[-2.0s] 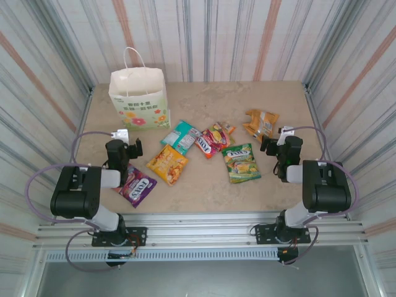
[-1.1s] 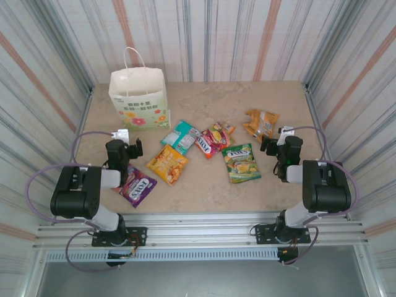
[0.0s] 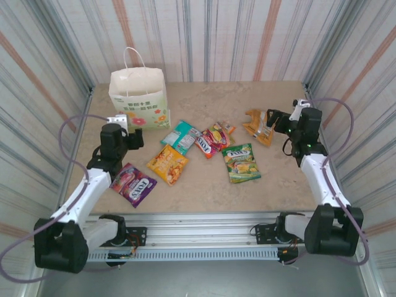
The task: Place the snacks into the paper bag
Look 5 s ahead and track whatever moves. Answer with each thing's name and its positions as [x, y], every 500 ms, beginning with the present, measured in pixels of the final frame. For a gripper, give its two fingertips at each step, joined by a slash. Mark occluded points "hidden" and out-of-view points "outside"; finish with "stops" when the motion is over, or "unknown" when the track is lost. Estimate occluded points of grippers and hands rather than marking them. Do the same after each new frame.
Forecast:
white floral paper bag: [140, 98] [140, 98] [140, 98] [140, 98] [140, 98] [140, 100] [136, 105] [130, 113] [124, 121] [121, 124] [121, 124]
robot's left gripper: [122, 131]/[141, 130] [151, 121]/[164, 121] [165, 80]/[180, 80] [157, 82]/[171, 81] [159, 87]/[168, 87] [163, 89]/[163, 89] [150, 96]/[150, 96] [140, 106]/[140, 106] [140, 113]/[141, 113] [137, 111]/[149, 112] [166, 110]/[178, 113]
robot's right gripper: [268, 112]/[287, 117] [252, 123]/[270, 131] [231, 125]/[249, 131] [225, 124]/[243, 129] [222, 124]/[239, 129] [222, 124]/[240, 129] [219, 125]/[237, 128] [218, 126]/[235, 129] [217, 127]/[234, 129] [218, 126]/[236, 129] [241, 125]/[256, 131]

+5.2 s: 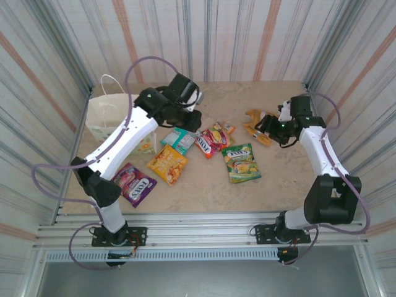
orange snack pouch: [261, 126] [261, 126] [260, 126] [259, 126] [259, 127] [259, 128] [258, 129] [257, 131] [255, 130] [250, 122] [243, 118]
robot's left gripper: [189, 122]/[199, 125] [210, 128]/[219, 130] [215, 126]/[224, 128] [215, 126]/[224, 127] [217, 126]/[225, 127] [220, 126]/[228, 127] [218, 130]/[226, 131] [217, 131]/[225, 132] [216, 132]/[224, 133] [215, 130]/[223, 131] [210, 121]/[218, 125]
robot's right gripper: [255, 128]/[268, 135] [266, 122]/[279, 131] [269, 117]/[276, 123] [270, 119]/[270, 120] [271, 117]/[273, 118] [258, 121]/[267, 125] [245, 123]/[256, 125] [244, 130]/[254, 130] [246, 131]/[251, 130] [250, 123]/[250, 123] [247, 120]/[247, 119]

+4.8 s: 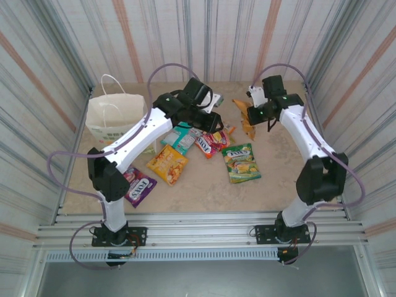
orange snack pouch: [246, 118] [238, 119] [227, 135] [223, 149] [215, 140] [193, 110] [143, 82] [114, 92] hidden hidden hidden
robot's left gripper: [213, 125]/[221, 128] [208, 120]/[212, 126] [205, 120]/[207, 137] [210, 132]/[209, 148] [212, 142]/[211, 144] [188, 110]/[188, 111] [124, 79]/[124, 79] [101, 86]/[101, 86] [108, 95]/[115, 102] [125, 86]/[135, 95] [190, 110]/[200, 118]
robot's right gripper: [249, 117]/[249, 117] [244, 120]/[244, 120] [235, 138]/[235, 138] [231, 148]/[231, 148] [230, 149]/[230, 148] [242, 143]/[248, 129] [235, 140]/[241, 127] [232, 141]/[238, 129] [231, 142]/[237, 130] [230, 141]/[237, 132] [237, 147]/[247, 146]

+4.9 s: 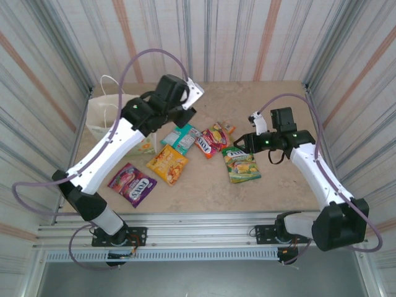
green Fox's candy bag: [241, 163] [241, 163] [241, 163] [240, 163] [239, 162] [239, 156] [238, 146] [227, 131] [178, 97] [137, 87] [128, 103]
robot's left gripper: [182, 102]/[192, 111] [218, 144]/[227, 147] [223, 161]/[233, 160] [222, 171]/[232, 167] [227, 168]/[234, 163] [232, 166]/[238, 162] [232, 164]/[235, 162] [226, 130]/[230, 131] [164, 99]/[168, 101] [122, 87]/[126, 90] [106, 97]/[109, 100]
robot's right gripper: [235, 145]/[245, 142] [249, 153]/[259, 159] [247, 161]/[257, 167] [244, 164]/[253, 171] [247, 161]/[255, 167] [246, 163]/[250, 167] [247, 155]/[254, 161] [248, 138]/[256, 142] [232, 138]/[239, 139] [227, 138]/[234, 138] [227, 138]/[234, 138]

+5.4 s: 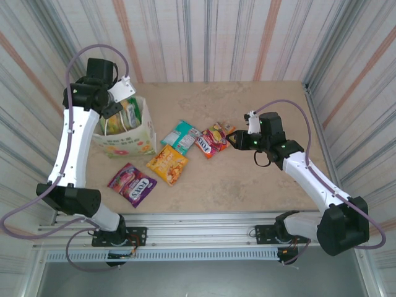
red Fox's candy bag: [213, 140] [213, 140] [213, 140] [213, 140] [213, 140] [211, 139] [212, 139] [224, 130] [230, 125] [231, 122] [227, 131]
robot's left gripper: [103, 96]/[112, 108] [105, 81]/[120, 95] [144, 96]/[158, 104] [186, 119]/[197, 124] [200, 124]/[210, 128] [202, 123]/[212, 127] [203, 122]/[213, 125] [202, 122]/[212, 126] [211, 121]/[220, 127] [213, 116]/[219, 130] [218, 123]/[220, 136]
robot's right gripper: [227, 138]/[234, 138] [225, 136]/[232, 136] [221, 133]/[230, 135] [230, 126]/[240, 128] [226, 135]/[235, 138] [221, 141]/[226, 143] [224, 140]/[225, 140] [234, 131]/[234, 131] [246, 125]/[246, 124] [249, 130]/[250, 128] [245, 133]/[245, 132]

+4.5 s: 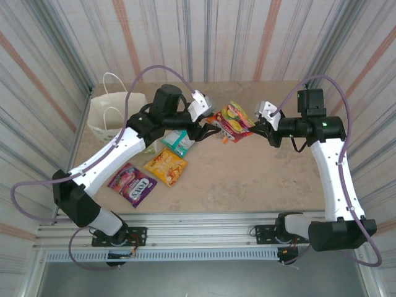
red Fox's candy bag: [231, 122] [227, 131] [221, 129] [195, 111] [161, 85] hidden hidden [121, 123] stops
robot's left gripper: [213, 116]/[219, 130] [218, 123]/[220, 136] [221, 133]/[221, 136] [194, 106]/[196, 109] [128, 83]/[131, 87] [102, 101]/[104, 104] [112, 103]/[114, 108] [113, 88]/[120, 104] [124, 73]/[136, 90] [175, 93]/[185, 108] [209, 116]/[218, 123]
robot's right gripper: [249, 130]/[250, 128] [245, 133]/[245, 132] [241, 134]/[242, 132] [240, 135]/[246, 126] [223, 144]/[228, 135] [220, 147]/[224, 139] [219, 147]/[223, 139] [218, 147]/[223, 139] [217, 144]/[223, 139] [226, 131]/[235, 133] [232, 132]/[239, 137]

